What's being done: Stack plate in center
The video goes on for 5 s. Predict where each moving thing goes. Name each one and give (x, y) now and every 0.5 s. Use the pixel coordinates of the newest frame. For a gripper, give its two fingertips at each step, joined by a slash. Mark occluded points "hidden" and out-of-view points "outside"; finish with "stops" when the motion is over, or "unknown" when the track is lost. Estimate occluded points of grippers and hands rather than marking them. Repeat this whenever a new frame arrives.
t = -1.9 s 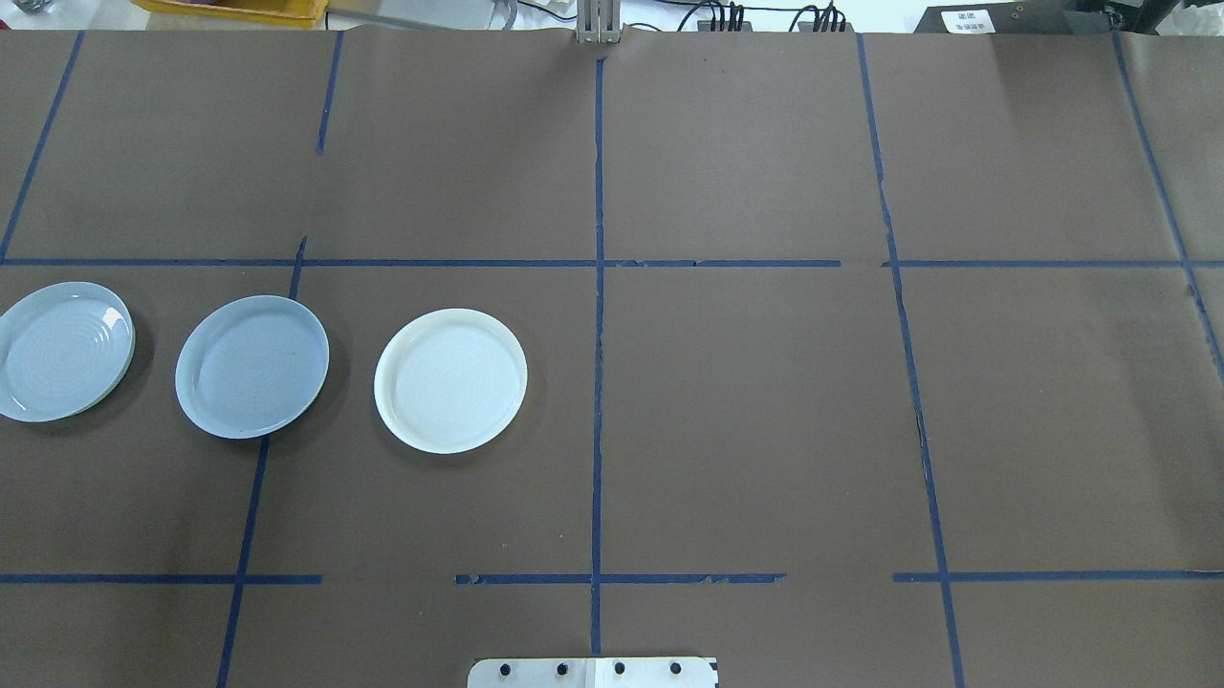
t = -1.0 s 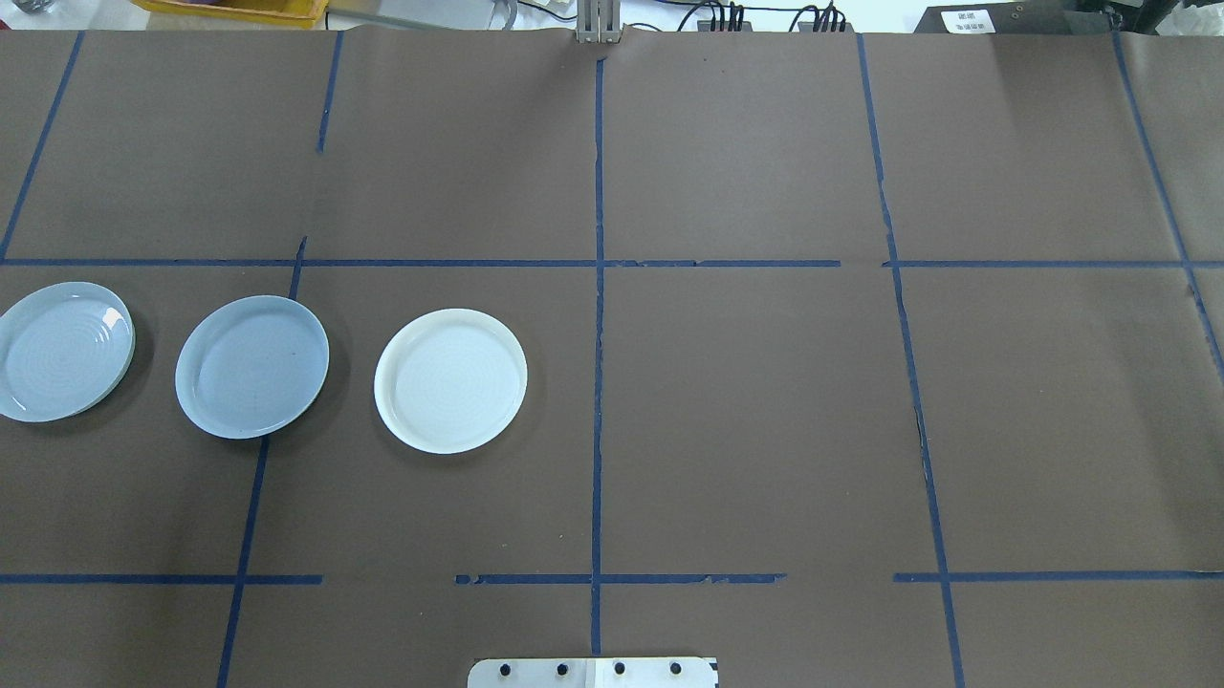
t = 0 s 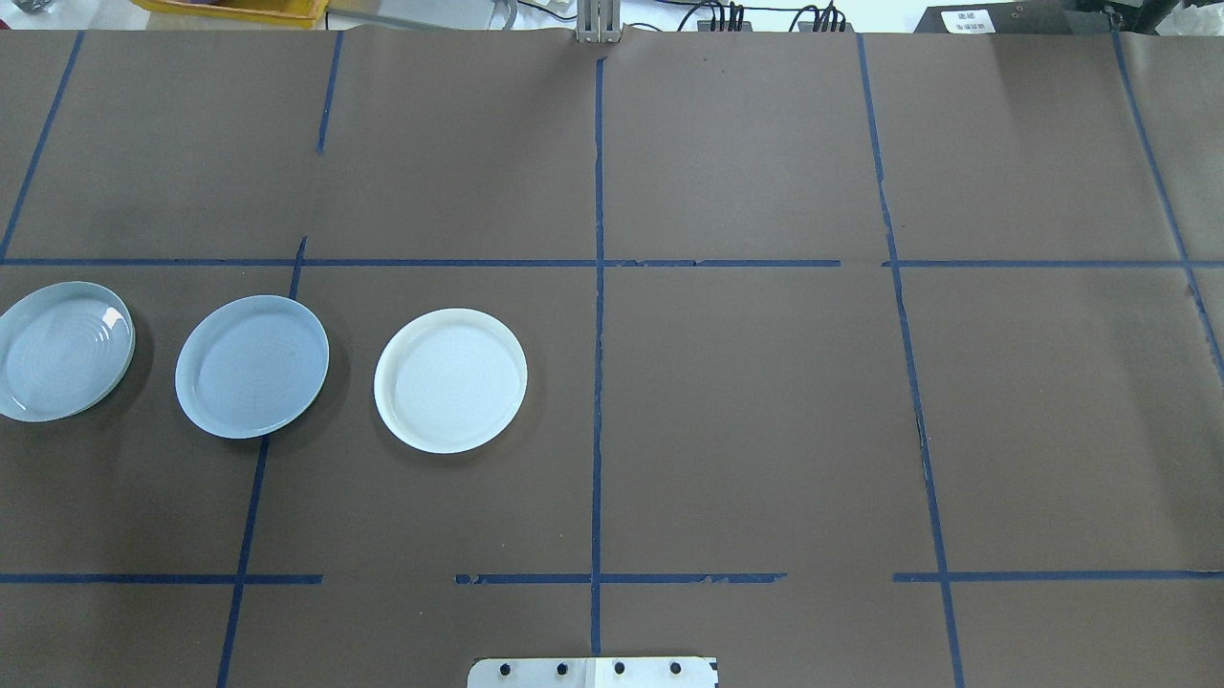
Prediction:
light blue plate: (61, 352) (61, 352) (61, 352) (61, 352) (61, 355) (69, 368) (74, 322) (137, 312) (213, 334) (239, 349) (252, 365)
black gripper: outside outside (10, 355)/(0, 369) (5, 360)/(0, 367) outside outside outside (78, 333)/(69, 336) (145, 352)/(135, 356) (171, 362)/(160, 368) (191, 362)/(168, 376)

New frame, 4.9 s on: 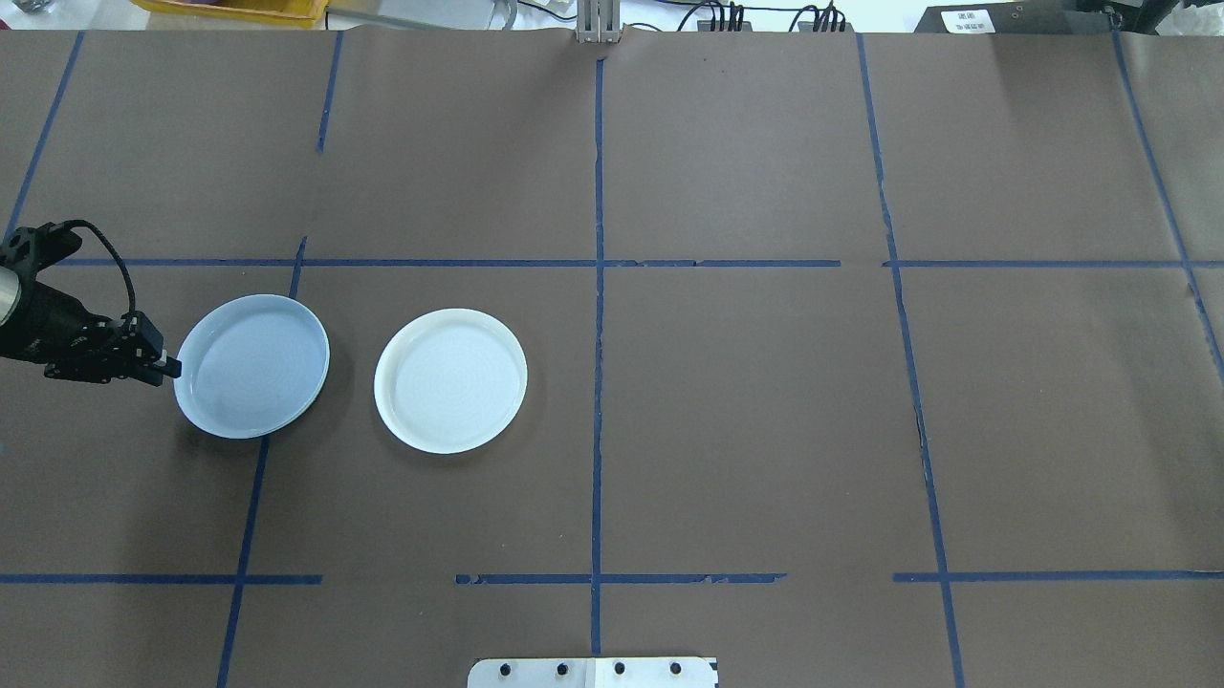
white plate: (451, 380) (451, 380) (451, 380) (451, 380) (451, 380) (451, 380) (455, 380) (400, 330) (274, 379) (230, 405) (204, 380)
black gripper: (182, 367)/(165, 378) (243, 334)/(187, 364) (350, 327)/(291, 365) (407, 353)/(350, 388) (406, 381)/(374, 398) (396, 392)/(385, 399) (392, 403)/(384, 407) (335, 350)/(326, 355) (206, 388)/(195, 392) (161, 410)/(150, 414) (135, 389)/(125, 393)

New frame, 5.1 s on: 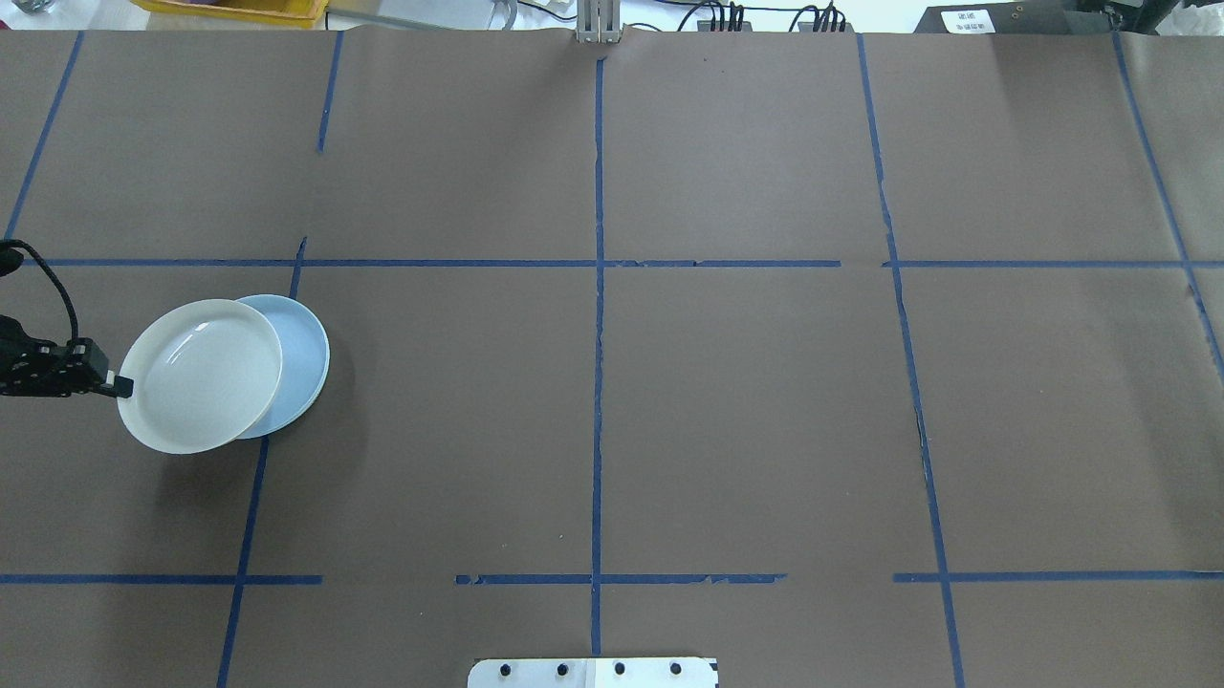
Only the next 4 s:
white plate: (201, 376) (221, 353) (240, 360) (250, 365) stops
black gripper: (132, 386)/(122, 390) (152, 366)/(141, 371) (157, 360)/(142, 373) (142, 352)/(85, 382) (75, 344)/(12, 367) outside outside outside outside

